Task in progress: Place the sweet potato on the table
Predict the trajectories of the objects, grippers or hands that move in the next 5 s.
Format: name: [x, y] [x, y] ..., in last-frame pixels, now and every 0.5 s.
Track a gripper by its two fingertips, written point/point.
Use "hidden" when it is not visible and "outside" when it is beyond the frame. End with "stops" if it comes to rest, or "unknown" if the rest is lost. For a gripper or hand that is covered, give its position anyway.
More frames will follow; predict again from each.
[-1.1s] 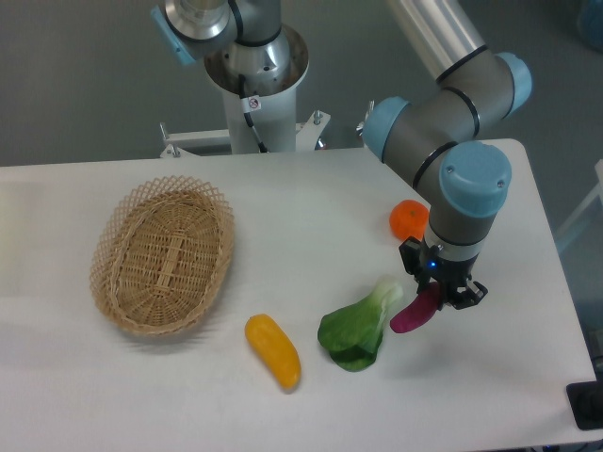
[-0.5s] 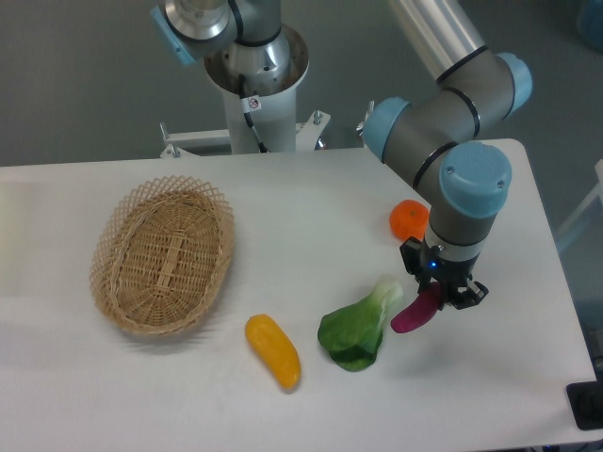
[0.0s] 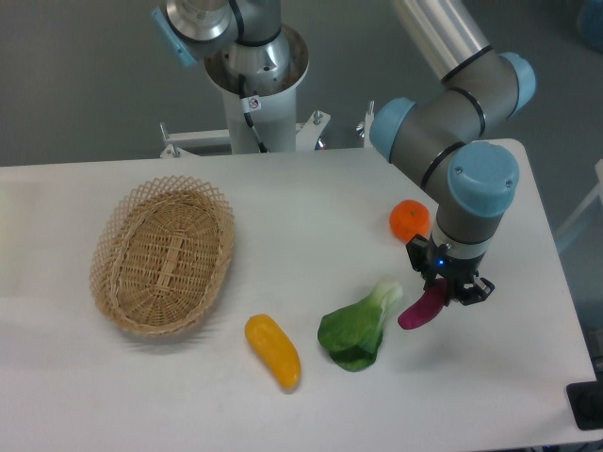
purple sweet potato: [423, 307] [445, 290] [459, 266] [416, 239] [366, 221] [340, 216] [326, 215] stops
gripper: [447, 299]/[431, 288] [466, 284]/[451, 274] [483, 260]/[469, 250] [437, 235]/[425, 225] [390, 218]/[379, 205] [360, 219]/[348, 203] [348, 217]/[332, 192] [376, 230]/[351, 195] [420, 257]/[390, 221] [463, 280]/[427, 244] [495, 301]/[452, 265]

